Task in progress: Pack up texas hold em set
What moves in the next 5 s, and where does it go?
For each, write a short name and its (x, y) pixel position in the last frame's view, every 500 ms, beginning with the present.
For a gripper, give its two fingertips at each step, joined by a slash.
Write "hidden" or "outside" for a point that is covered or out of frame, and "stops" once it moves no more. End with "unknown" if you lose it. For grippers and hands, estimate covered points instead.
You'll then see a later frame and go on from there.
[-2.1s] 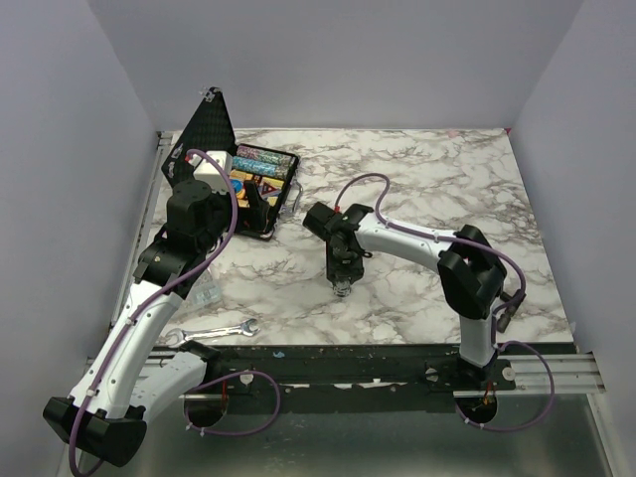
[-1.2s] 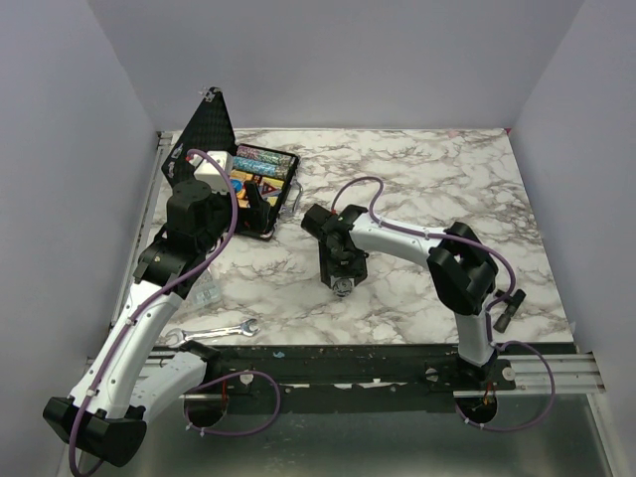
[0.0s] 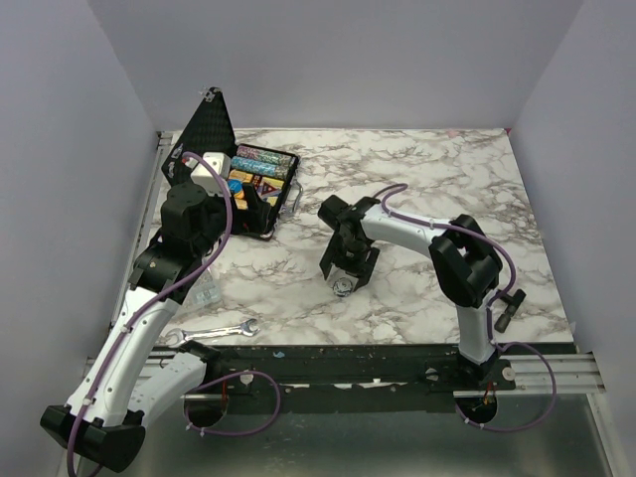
robot's right gripper: (328, 279)/(354, 289) (333, 284)/(355, 294) (335, 285)/(353, 294) (334, 286)/(350, 294) (336, 287)/(348, 293) (334, 285)/(347, 290) (333, 283)/(346, 288) (331, 285)/(344, 290) (328, 286)/(345, 292) (323, 273)/(354, 275) (338, 290)/(359, 266)

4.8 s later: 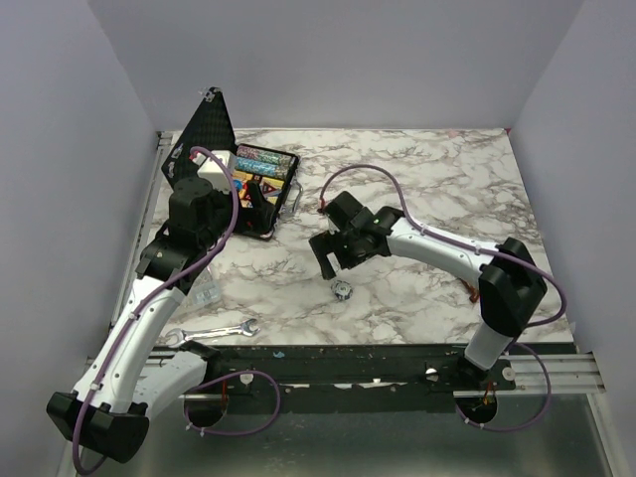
white poker chip: (342, 290) (342, 290) (342, 290) (342, 290) (342, 290) (342, 290) (341, 289) (338, 287) (337, 284) (335, 283) (335, 277)
robot's right gripper: (325, 277)/(353, 261) (311, 275)/(341, 263) (330, 280)/(362, 297) (332, 274)/(359, 297) (331, 278)/(355, 299) (332, 280)/(354, 300) (335, 282)/(352, 298) (335, 283)/(346, 292) (335, 283)/(345, 291) (333, 279)/(343, 287) (333, 275)/(344, 282)

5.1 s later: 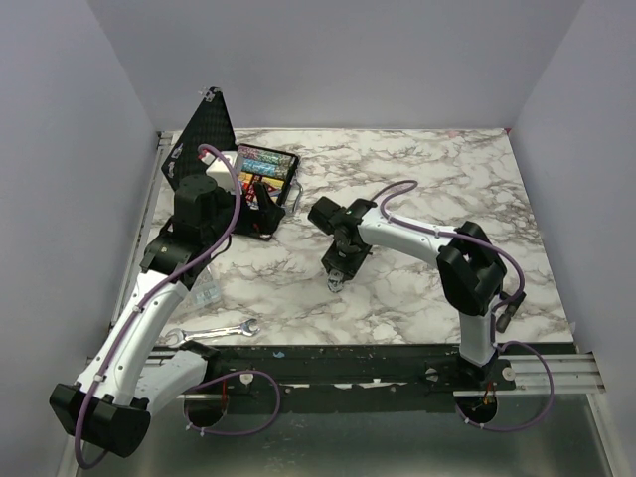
white poker chip: (335, 276) (330, 260) (327, 251) (322, 246) (322, 246) (321, 245) (319, 245) (311, 237) (290, 220) (274, 206) (269, 207)
robot's left gripper: (253, 207)/(284, 210) (279, 261)/(295, 258) (301, 251)/(308, 249) (313, 253)/(318, 251) (311, 251)/(320, 248) (315, 250)/(322, 246) (315, 245)/(318, 243) (316, 242)/(316, 242) (303, 233)/(303, 233) (279, 197)/(280, 197) (270, 207)/(271, 207)
robot's right gripper: (332, 272)/(344, 279) (328, 257)/(340, 263) (319, 248)/(331, 255) (317, 245)/(328, 253) (316, 245)/(327, 253) (313, 244)/(324, 252) (312, 243)/(323, 252) (307, 237)/(328, 253) (348, 221)/(378, 234) (365, 225)/(398, 226) (365, 226)/(399, 226)

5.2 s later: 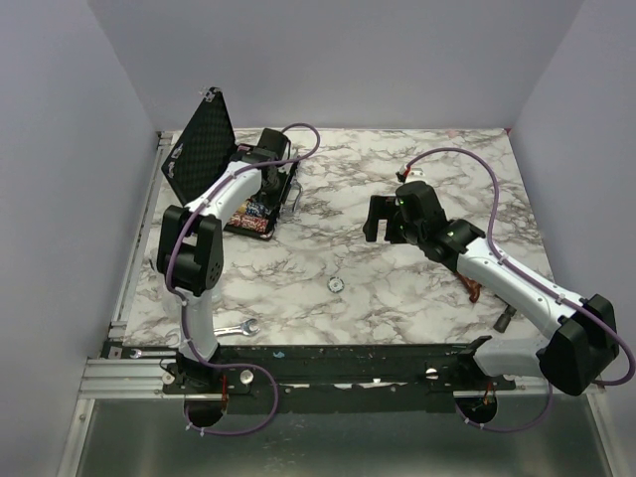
white poker chip: (336, 285) (336, 285) (336, 285) (336, 285) (336, 285) (336, 285) (336, 285) (335, 284) (333, 283) (333, 279) (332, 269)
robot's left gripper: (270, 206)/(270, 206) (267, 204)/(267, 205) (260, 206)/(265, 207) (256, 194)/(273, 197) (274, 233)/(299, 232) (277, 224)/(300, 229) (277, 225)/(300, 230) (277, 225)/(300, 230) (278, 228)/(300, 232) (277, 261)/(296, 258) (284, 267)/(298, 263)
robot's right gripper: (366, 227)/(399, 227) (365, 227)/(399, 227) (365, 228)/(398, 227) (352, 241)/(384, 239) (328, 275)/(359, 279) (324, 278)/(354, 286) (326, 283)/(348, 289) (327, 285)/(342, 288) (328, 285)/(341, 288) (328, 285)/(340, 288) (327, 279)/(340, 284)

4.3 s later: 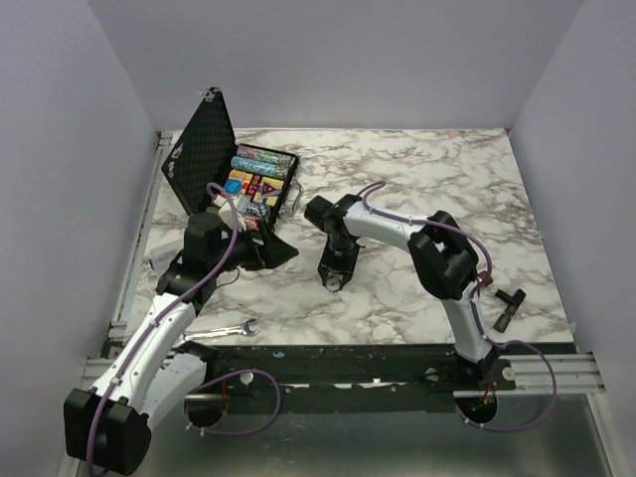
white poker chip: (333, 283) (332, 273) (331, 263) (331, 255) (329, 253) (329, 252) (327, 250) (325, 249) hidden hidden hidden
robot's left gripper: (276, 251)/(297, 250) (280, 268)/(296, 263) (292, 267)/(304, 263) (312, 269)/(322, 266) (320, 250)/(328, 247) (323, 252)/(329, 249) (326, 251)/(326, 251) (323, 248)/(323, 248) (286, 215)/(286, 215) (272, 202)/(272, 202) (271, 207)/(271, 207)
robot's right gripper: (328, 285)/(340, 288) (328, 285)/(340, 288) (329, 272)/(342, 277) (324, 253)/(336, 260) (322, 253)/(333, 260) (321, 252)/(333, 259) (321, 250)/(332, 257) (316, 241)/(346, 257) (361, 217)/(393, 220) (366, 235)/(397, 234) (364, 238)/(394, 236)

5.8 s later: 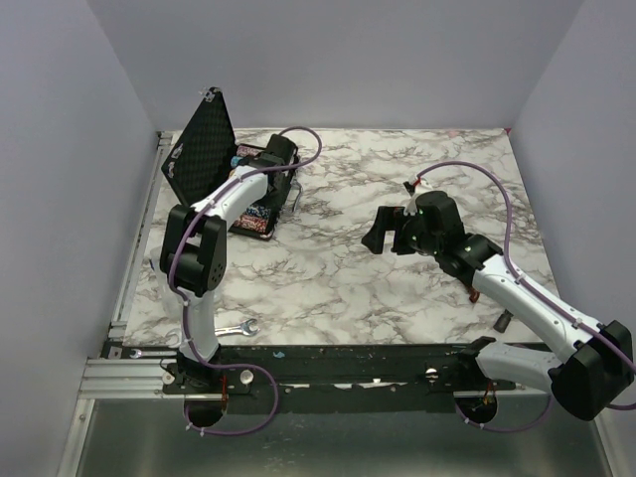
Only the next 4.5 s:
black poker case with hinged lid: (231, 171) (231, 171) (231, 171) (234, 172) (243, 179) (250, 188) stops
robot's left gripper: (259, 205)/(271, 208) (190, 143)/(227, 136) (150, 155)/(184, 139) (176, 162)/(204, 150) (203, 170)/(231, 158) (224, 184)/(246, 172) (249, 192)/(259, 184) (273, 195)/(280, 188) (271, 201)/(278, 193) (270, 202)/(277, 194)
robot's right gripper: (364, 239)/(394, 237) (359, 245)/(387, 243) (356, 248)/(383, 245) (353, 251)/(379, 249) (350, 250)/(376, 248) (333, 238)/(357, 241) (292, 184)/(309, 189) (290, 163)/(296, 165) (296, 164)/(297, 165) (306, 181)/(306, 181)

